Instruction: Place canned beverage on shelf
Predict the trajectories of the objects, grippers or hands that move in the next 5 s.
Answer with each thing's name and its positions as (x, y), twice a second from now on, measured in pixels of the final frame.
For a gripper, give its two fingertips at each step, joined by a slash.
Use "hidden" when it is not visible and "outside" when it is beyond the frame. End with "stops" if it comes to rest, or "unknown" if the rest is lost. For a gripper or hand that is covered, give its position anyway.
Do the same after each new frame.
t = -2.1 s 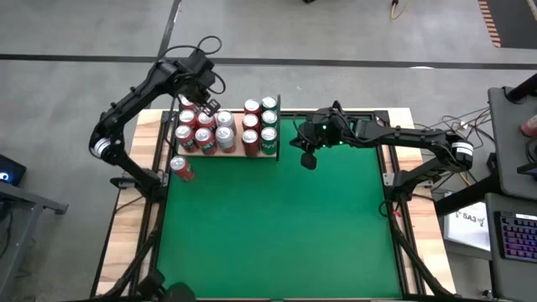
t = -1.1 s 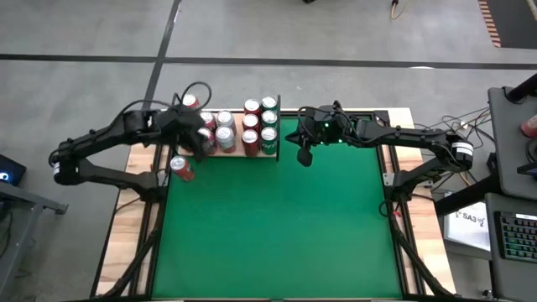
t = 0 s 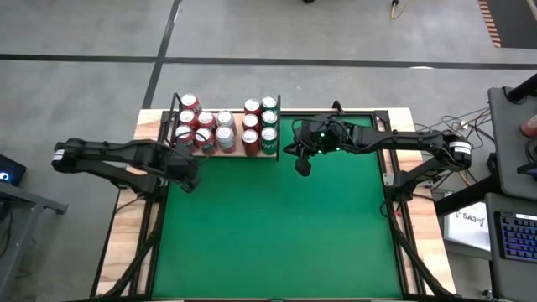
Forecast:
robot's left gripper: (184, 172)/(184, 172) (186, 167)/(186, 167) (182, 159)/(191, 164) (181, 144)/(197, 151) (186, 141)/(202, 148) (194, 145)/(208, 153) (194, 150)/(207, 158) (183, 156)/(198, 162) (178, 155)/(194, 162) (169, 159)/(186, 165) (179, 162)/(194, 170)
robot's right gripper: (282, 150)/(283, 150) (282, 157)/(282, 157) (283, 168)/(283, 167) stops

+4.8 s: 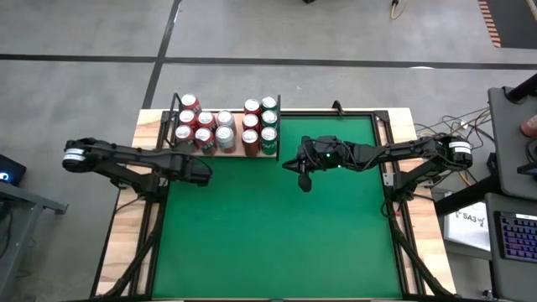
red soda can: hidden hidden hidden (199, 179) (204, 184) (204, 193) hidden hidden hidden hidden (216, 188)
robot's left gripper: (170, 160)/(187, 166) (189, 166)/(204, 176) (195, 173)/(206, 188) (200, 167)/(200, 167) (210, 179)/(210, 179) (208, 183)/(208, 183) (198, 203)/(197, 210) (194, 197)/(190, 216) (192, 204)/(188, 223) (195, 206)/(192, 222) (218, 184)/(221, 202)
robot's right gripper: (281, 166)/(281, 166) (281, 166)/(281, 166) (279, 164)/(279, 164) (268, 166)/(268, 166) (268, 167)/(268, 167) (268, 169)/(268, 168) (270, 170)/(270, 170) stops

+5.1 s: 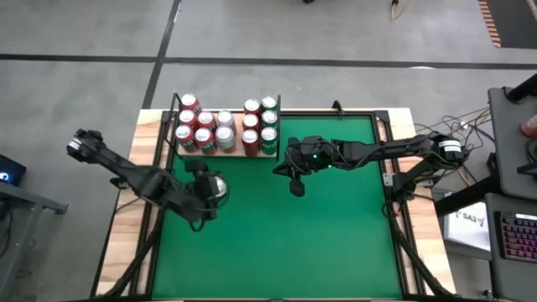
red soda can: (216, 188) (223, 142) (229, 96) (222, 86) (220, 79) (225, 78) (231, 85) (234, 94) (237, 98) (242, 104) (248, 107)
robot's left gripper: (222, 175)/(226, 193) (226, 135)/(233, 156) (233, 84)/(241, 101) (222, 63)/(230, 75) (222, 67)/(230, 78) (228, 63)/(233, 75) (233, 69)/(237, 81) (239, 80)/(240, 94) (239, 82)/(241, 96) (245, 87)/(245, 103) (245, 89)/(244, 111)
robot's right gripper: (272, 172)/(272, 172) (271, 171)/(271, 170) (268, 162)/(268, 161) (270, 126)/(270, 126) (274, 112)/(274, 112) (274, 88)/(274, 88) (266, 85)/(266, 85) (256, 110)/(256, 105) (253, 115)/(255, 93) (247, 123)/(246, 100) (248, 122)/(248, 105)

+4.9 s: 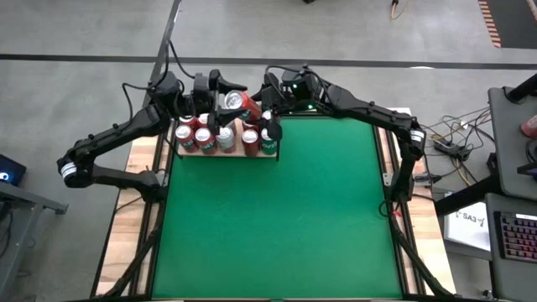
red soda can: (243, 106) (264, 115) (268, 136) (267, 140) (266, 141) (266, 141) (258, 123) (228, 80) (219, 78) (217, 88) (215, 98)
robot's left gripper: (246, 88)/(246, 107) (239, 103)/(239, 127) (258, 124)/(258, 147) (260, 131)/(262, 154) (266, 131)/(268, 154) (266, 131)/(268, 148) (257, 121)/(261, 139) (213, 65)/(224, 81) (212, 72)/(221, 84) (209, 83)/(219, 94) (212, 89)/(221, 100)
robot's right gripper: (247, 121)/(246, 103) (274, 128)/(274, 111) (281, 147)/(282, 130) (281, 151)/(281, 134) (281, 151)/(281, 134) (280, 151)/(281, 134) (282, 152)/(283, 130) (286, 144)/(287, 121) (288, 137)/(291, 115) (289, 138)/(291, 116) (289, 142)/(291, 120)

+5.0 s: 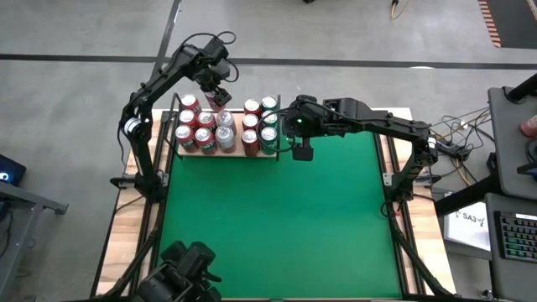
red soda can: (215, 98) (214, 101) (212, 102) (211, 103) stops
robot's left gripper: (212, 89)/(221, 100) (212, 93)/(221, 103) (211, 96)/(219, 106) (209, 97)/(218, 107) (209, 97)/(218, 106) (208, 101)/(217, 110) (206, 100)/(216, 109) (206, 104)/(215, 113) (207, 103)/(216, 112) (206, 102)/(218, 114) (200, 84)/(215, 96)

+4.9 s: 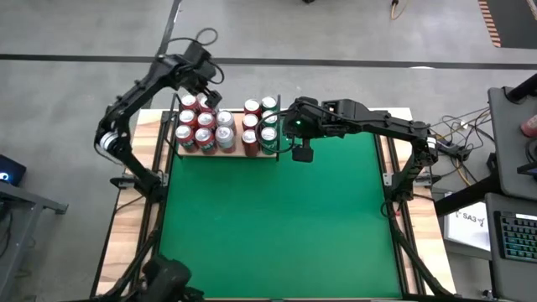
robot's left gripper: (202, 88)/(215, 101) (213, 85)/(225, 102) (229, 136)/(232, 153) (230, 149)/(232, 161) (213, 137)/(214, 138) (200, 136)/(200, 136) (185, 131)/(185, 131) stops
robot's right gripper: (290, 144)/(292, 122) (285, 146)/(286, 124) (276, 152)/(277, 130) (258, 150)/(261, 131) (245, 142)/(246, 141) (230, 132)/(230, 132) (219, 126)/(219, 126) (220, 131)/(220, 131) (223, 135)/(223, 135) (224, 134)/(224, 134) (219, 130)/(219, 130)

